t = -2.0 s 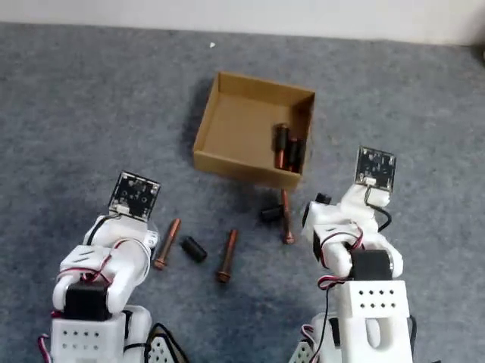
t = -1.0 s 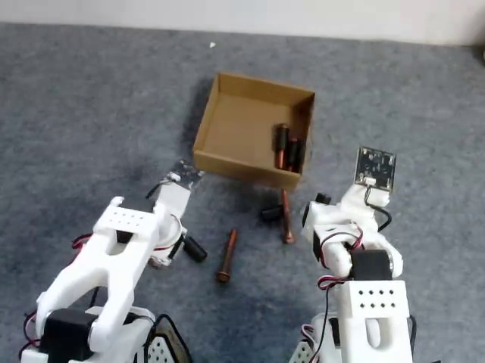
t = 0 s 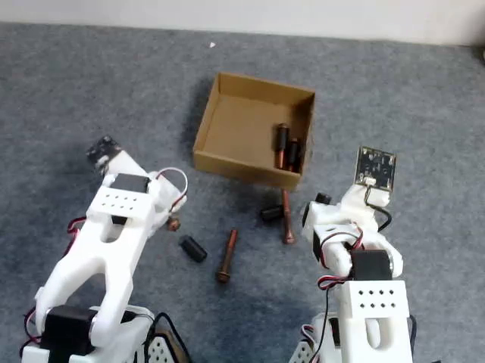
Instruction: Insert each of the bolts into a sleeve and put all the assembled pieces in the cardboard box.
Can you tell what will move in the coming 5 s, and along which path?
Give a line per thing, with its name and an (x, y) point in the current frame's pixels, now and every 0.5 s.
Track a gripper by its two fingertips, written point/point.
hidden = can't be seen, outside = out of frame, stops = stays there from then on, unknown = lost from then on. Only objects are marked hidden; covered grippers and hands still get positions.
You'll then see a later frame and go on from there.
copper bolt: (158, 206) (159, 203) (160, 207) (161, 207) (161, 207) (161, 206) (162, 206) hidden hidden (178, 162) (199, 168)
black sleeve: (322, 203) (322, 203) (322, 203) (322, 203) (322, 204) (322, 205) (322, 205) (319, 205) (305, 204) (290, 203) (275, 204)
left gripper: (155, 211)/(162, 204) (158, 209)/(164, 199) (155, 207)/(205, 179) (126, 194)/(156, 196) (148, 194)/(164, 221) (164, 198)/(171, 226) (172, 198)/(174, 215) (172, 187)/(175, 196) (166, 170)/(176, 175) (166, 157)/(182, 158) (187, 160)/(203, 160)
right gripper: (313, 203)/(330, 206) (313, 203)/(330, 206) (313, 203)/(330, 206) (313, 203)/(330, 206) (313, 204)/(330, 207) (313, 205)/(330, 208) (313, 205)/(330, 208) (310, 206)/(327, 208) (295, 205)/(312, 205) (280, 204)/(296, 202) (265, 206)/(281, 200)

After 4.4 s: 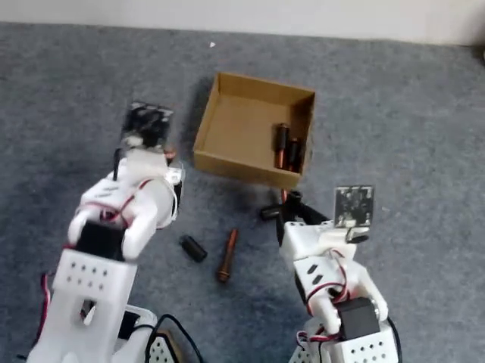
copper bolt: (174, 160) (195, 167) (215, 173) (236, 180) (237, 178) (233, 178) (248, 190) (263, 203) (274, 207) (275, 176) (275, 145)
black sleeve: (293, 203) (278, 204) (263, 205) (249, 206) (249, 206) (246, 204) (256, 206) (265, 209) (273, 204) (274, 173) (275, 141)
left gripper: (162, 157)/(177, 158) (183, 160)/(199, 160) (204, 163)/(220, 162) (225, 166)/(241, 164) (227, 165)/(242, 163) (221, 163)/(237, 160) (212, 171)/(233, 171) (203, 178)/(230, 181) (191, 185)/(222, 190) (169, 188)/(199, 189) (147, 192)/(175, 188)
right gripper: (283, 204)/(299, 202) (268, 206)/(284, 200) (253, 207)/(269, 199) (238, 209)/(253, 197) (238, 209)/(253, 197) (236, 208)/(252, 197) (245, 209)/(263, 200) (255, 210)/(273, 203) (263, 204)/(281, 200) (264, 174)/(282, 170) (266, 143)/(284, 140)

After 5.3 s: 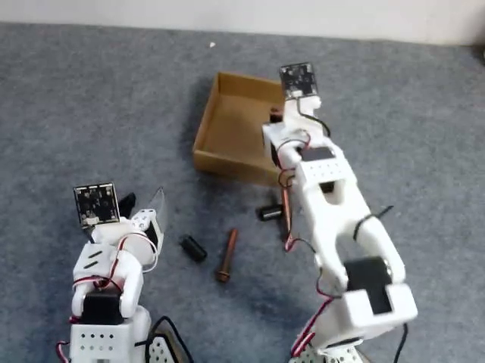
copper bolt: (276, 126) (258, 137) (240, 147) hidden (224, 154) stops
black sleeve: (276, 123) (255, 132) (234, 141) hidden (217, 149) stops
black sleeve: (193, 249) (193, 249) (193, 249) (193, 249) hidden hidden (234, 200) (285, 196) (348, 193) (368, 193) (371, 192)
left gripper: (133, 194)/(161, 188) (123, 195)/(151, 187) (112, 196)/(141, 186) (96, 198)/(122, 186) (92, 199)/(119, 186) (93, 199)/(120, 187) (98, 198)/(126, 189) (132, 197)/(163, 196) (173, 197)/(204, 204) (204, 202)/(235, 211) (237, 211)/(265, 217)
right gripper: (268, 125)/(284, 123) (255, 142)/(275, 137) (243, 160)/(266, 151) (217, 192)/(240, 178) (184, 239)/(206, 223) (190, 247)/(207, 234) (216, 217)/(232, 208) (276, 200)/(293, 197) (337, 193)/(356, 198) (357, 190)/(376, 199) (359, 189)/(378, 199)

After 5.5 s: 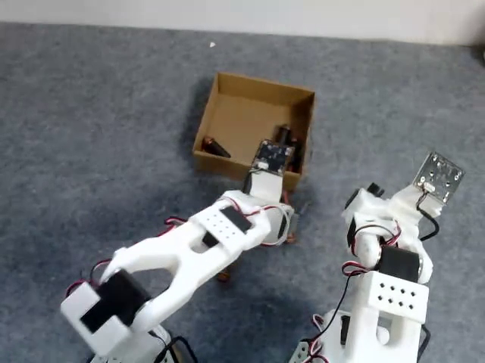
copper bolt: (288, 217) hidden hidden (301, 220) hidden hidden hidden (267, 185) (170, 184) (146, 201) (148, 204)
left gripper: (269, 219)/(296, 222) (274, 222)/(294, 224) (277, 222)/(291, 225) (276, 221)/(290, 224) (285, 223)/(301, 227) (294, 224)/(307, 227) (293, 217)/(303, 220) (260, 191)/(271, 193) (165, 189)/(176, 185) (143, 206)/(152, 200) (135, 197)/(157, 187)

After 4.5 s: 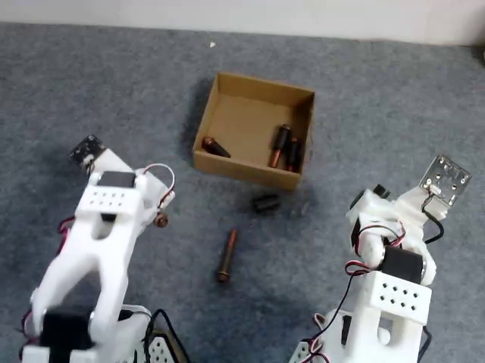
copper bolt: (146, 201) (148, 204) (149, 206) (149, 206) (149, 206) (151, 205) (161, 191) (162, 188) (162, 188) (162, 189) (169, 193)
left gripper: (143, 206)/(152, 200) (135, 197)/(157, 187) (126, 191)/(152, 191) (130, 189)/(143, 211) (147, 194)/(153, 213) (158, 202)/(160, 224) (167, 191)/(166, 206) (162, 181)/(162, 198) (164, 182)/(163, 196) (163, 184)/(161, 198) (172, 192)/(169, 204)

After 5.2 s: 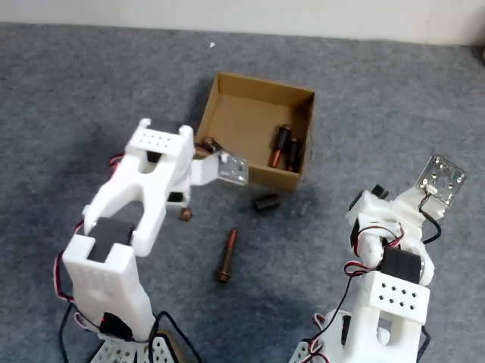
copper bolt: (173, 196) (180, 203) hidden hidden hidden (179, 152) (217, 167) (222, 165) (233, 177) (238, 189) (250, 194)
black sleeve: (378, 194) (378, 194) (378, 194) (337, 187) (292, 187) (242, 200) (236, 193) (237, 192) (238, 192) (239, 193) (248, 190)
left gripper: (178, 196)/(174, 207) (189, 206)/(186, 216) (193, 193)/(192, 203) (184, 176)/(191, 183) (174, 157)/(188, 159) (163, 136)/(180, 131) (203, 150)/(220, 147) (207, 148)/(224, 144) (219, 160)/(236, 158) (219, 167)/(244, 173) (212, 176)/(240, 185)
right gripper: (367, 191)/(385, 202) (367, 191)/(385, 202) (367, 191)/(385, 202) (325, 186)/(344, 192) (281, 190)/(300, 190) (233, 204)/(251, 197) (226, 197)/(244, 188) (226, 197)/(244, 186) (227, 197)/(245, 185) (229, 197)/(247, 185) (238, 192)/(256, 183)

